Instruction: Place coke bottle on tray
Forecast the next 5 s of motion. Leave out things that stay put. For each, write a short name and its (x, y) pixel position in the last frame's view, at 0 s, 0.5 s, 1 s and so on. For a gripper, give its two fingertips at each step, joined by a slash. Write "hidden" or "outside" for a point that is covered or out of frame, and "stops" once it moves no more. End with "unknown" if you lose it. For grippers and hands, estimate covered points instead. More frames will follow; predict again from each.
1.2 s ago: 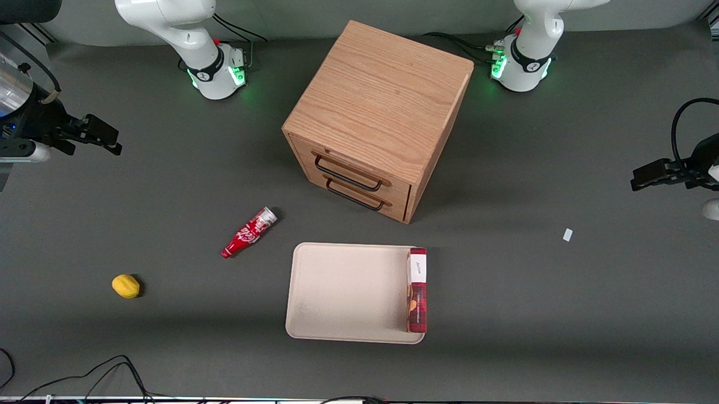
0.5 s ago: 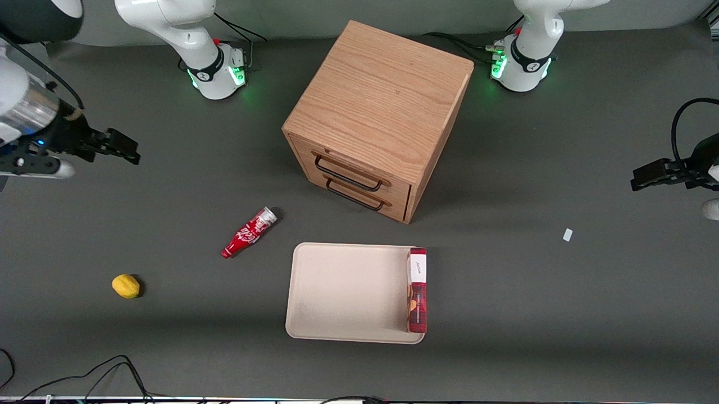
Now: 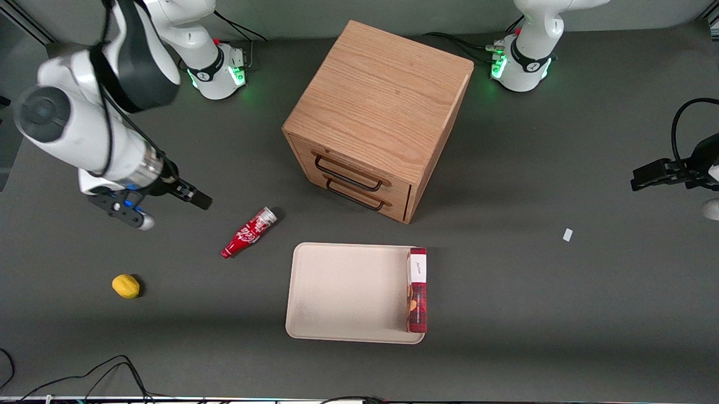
red coke bottle: (250, 231) (250, 231) (250, 231) (250, 231) (250, 232) (250, 236) (254, 243) (262, 251) (271, 263) (295, 290) (305, 292)
gripper: (179, 188)/(209, 205) (220, 208)/(241, 229) (241, 220)/(259, 240) (247, 222)/(264, 241) (251, 227)/(260, 238) (250, 228)/(260, 239) (244, 237)/(255, 248) (222, 241)/(239, 252) (274, 255)/(293, 258) (290, 284)/(309, 283) (300, 287)/(317, 285)

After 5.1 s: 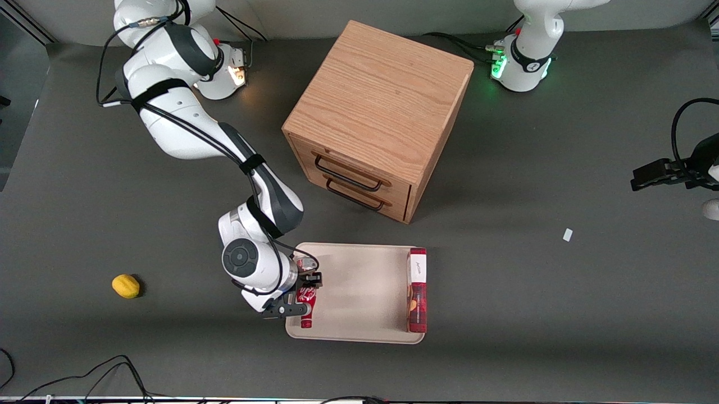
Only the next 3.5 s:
red coke bottle: (307, 293) (307, 295) (309, 296) (312, 296) (318, 295) (324, 294) (330, 294) (337, 293)
gripper: (300, 287)/(318, 286) (301, 291)/(318, 290) (295, 295)/(322, 292) (294, 296)/(323, 294) (294, 299)/(324, 297) (262, 297)/(296, 295) (181, 259)/(219, 260) (128, 191)/(166, 197)

